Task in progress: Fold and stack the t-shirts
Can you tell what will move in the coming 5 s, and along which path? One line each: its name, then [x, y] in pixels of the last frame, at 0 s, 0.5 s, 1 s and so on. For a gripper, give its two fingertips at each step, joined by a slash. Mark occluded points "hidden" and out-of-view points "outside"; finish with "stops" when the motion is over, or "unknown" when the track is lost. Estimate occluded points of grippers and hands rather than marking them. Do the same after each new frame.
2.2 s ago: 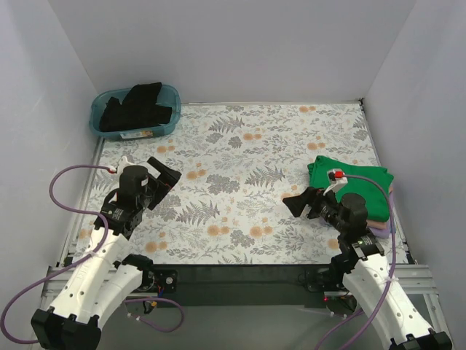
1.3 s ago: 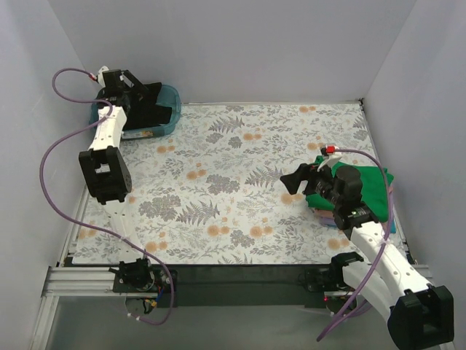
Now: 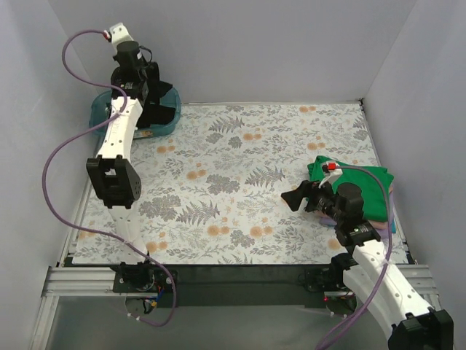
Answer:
black t-shirt: [142, 98] [200, 149] [244, 201] [242, 238] [242, 238] [242, 225] [239, 176] [229, 160] [227, 183] [229, 183] [226, 177]
robot's left gripper: [138, 61]/[140, 60] [191, 42]/[192, 42] [212, 137]/[224, 133] [186, 182]/[206, 170] [198, 188]/[218, 180] [207, 187]/[209, 187] [194, 146]/[195, 146] [143, 111]/[144, 112] [125, 88]/[126, 88] [170, 135]/[191, 123] [158, 171]/[177, 154]
robot's right gripper: [282, 193]/[300, 189] [286, 202]/[305, 199] [290, 207]/[309, 206] [284, 220]/[303, 219] [280, 227]/[294, 225] [287, 221]/[287, 221] [294, 178]/[294, 178] [343, 127]/[343, 127] [348, 91]/[348, 91] [284, 125]/[307, 121] [264, 172]/[287, 165]

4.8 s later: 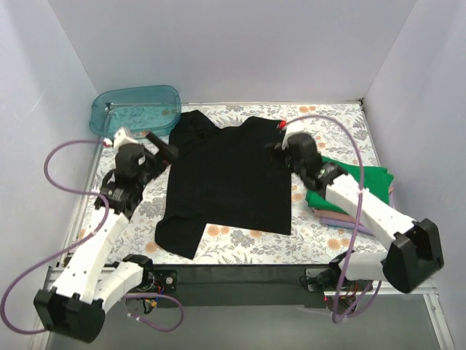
black t-shirt: [226, 177] [226, 177] [227, 173] [228, 166] [229, 168] [229, 168] [230, 168] [231, 168] [231, 168] [224, 152] [225, 149]
robot's left gripper: [157, 165]/[176, 148] [173, 221]/[190, 204] [177, 210]/[194, 193] [174, 187]/[192, 170] [166, 218]/[182, 198] [171, 224]/[182, 210] [178, 215]/[179, 214] [169, 218]/[170, 217] [166, 217]/[167, 216] [153, 165]/[154, 164] [79, 91]/[81, 90]
robot's right gripper: [267, 164]/[290, 158] [262, 216]/[284, 213] [262, 195]/[283, 198] [264, 194]/[286, 195] [276, 205]/[297, 206] [277, 211]/[298, 212] [278, 212]/[299, 213] [275, 213]/[295, 212] [281, 211]/[282, 212] [292, 169]/[292, 169] [338, 106]/[338, 106]

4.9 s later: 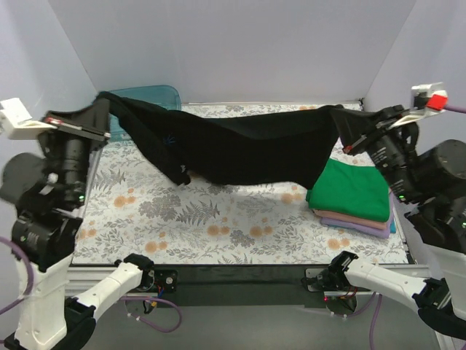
black t-shirt: [233, 144] [172, 187] [208, 199] [224, 194] [229, 192] [229, 189] stops
robot's left gripper: [104, 99]/[105, 98] outside [128, 81]/[130, 80] [177, 120]/[178, 120] [180, 116]/[181, 116] [177, 106]/[178, 106] [175, 102]/[192, 103] [175, 109]/[199, 108] [173, 160]/[192, 157] [179, 165]/[185, 163] [168, 153]/[170, 152]
robot's right gripper: [332, 107]/[332, 107] [361, 120]/[361, 120] [302, 119]/[302, 119] [293, 133]/[293, 133] [296, 126]/[296, 126] [300, 118]/[300, 118] [291, 121]/[310, 122] [277, 146]/[299, 144] [272, 198]/[293, 198] [269, 192]/[288, 192] [268, 191]/[288, 191]

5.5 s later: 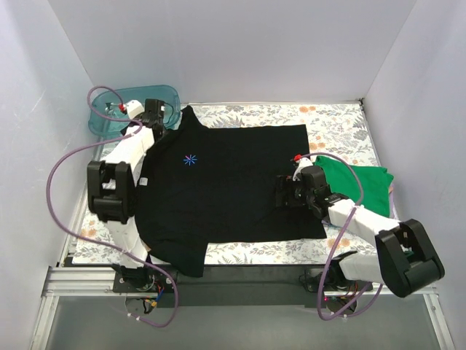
black t-shirt: [226, 189] [226, 189] [226, 189] [226, 184] [226, 174] [226, 174] [226, 174] [227, 170] stops
robot's left gripper: [137, 149]/[154, 136] [164, 148]/[184, 136] [172, 157]/[192, 148] [166, 147]/[185, 138] [172, 139]/[191, 131] [182, 134]/[204, 126] [176, 207]/[196, 194] [181, 193]/[202, 180] [179, 186]/[200, 172] [165, 234]/[182, 213] [165, 239]/[176, 224]
robot's right gripper: [270, 197]/[290, 195] [266, 168]/[287, 164] [276, 159]/[297, 159] [277, 146]/[296, 148] [279, 139]/[298, 140] [264, 151]/[286, 147] [254, 209]/[275, 204] [254, 194]/[276, 192] [255, 191]/[276, 187] [265, 205]/[286, 203] [268, 206]/[290, 205]

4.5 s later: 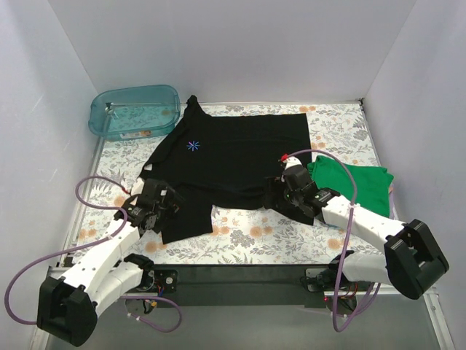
black t-shirt: [227, 167] [227, 167] [227, 167] [227, 167] [226, 169] [226, 169] [225, 171] [224, 175] [224, 181] [225, 180] [228, 174]
robot's left gripper: [167, 221]/[184, 201] [164, 240]/[178, 220] [171, 234]/[173, 233] [174, 216]/[175, 215] [170, 217]/[171, 216] [167, 216]/[168, 215] [164, 218]/[165, 217] [155, 222]/[156, 221] [148, 226]/[149, 224] [156, 213]/[157, 212] [165, 185]/[166, 184]
robot's right gripper: [262, 200]/[284, 198] [267, 206]/[289, 205] [269, 208]/[291, 208] [279, 207]/[300, 208] [294, 220]/[316, 228] [296, 216]/[310, 222] [305, 218]/[305, 218] [303, 224]/[303, 224] [311, 230]/[311, 230] [312, 232]/[312, 232] [317, 205]/[317, 205]

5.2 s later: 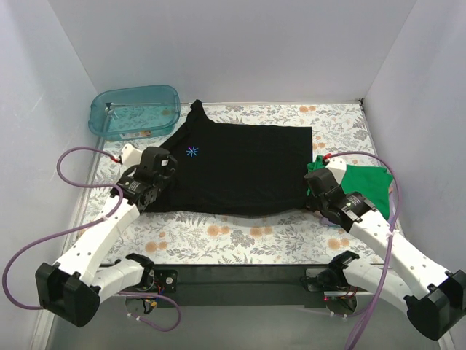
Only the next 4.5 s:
black t-shirt: [229, 170] [229, 165] [229, 164] [229, 164] [229, 164] [222, 177] [221, 188] stops
robot's left gripper: [165, 172]/[166, 171] [162, 155]/[164, 154] [170, 145]/[171, 144] [165, 144]/[182, 130] [157, 184]/[172, 166] [147, 202]/[158, 180] [136, 213]/[145, 188] [162, 208]/[177, 189] [162, 211]/[173, 197] [167, 205]/[168, 204]
robot's right gripper: [315, 197]/[315, 197] [313, 187]/[313, 187] [308, 182]/[308, 182] [297, 172]/[315, 175] [275, 187]/[297, 187] [271, 203]/[291, 202] [276, 219]/[297, 219] [277, 211]/[299, 210] stops

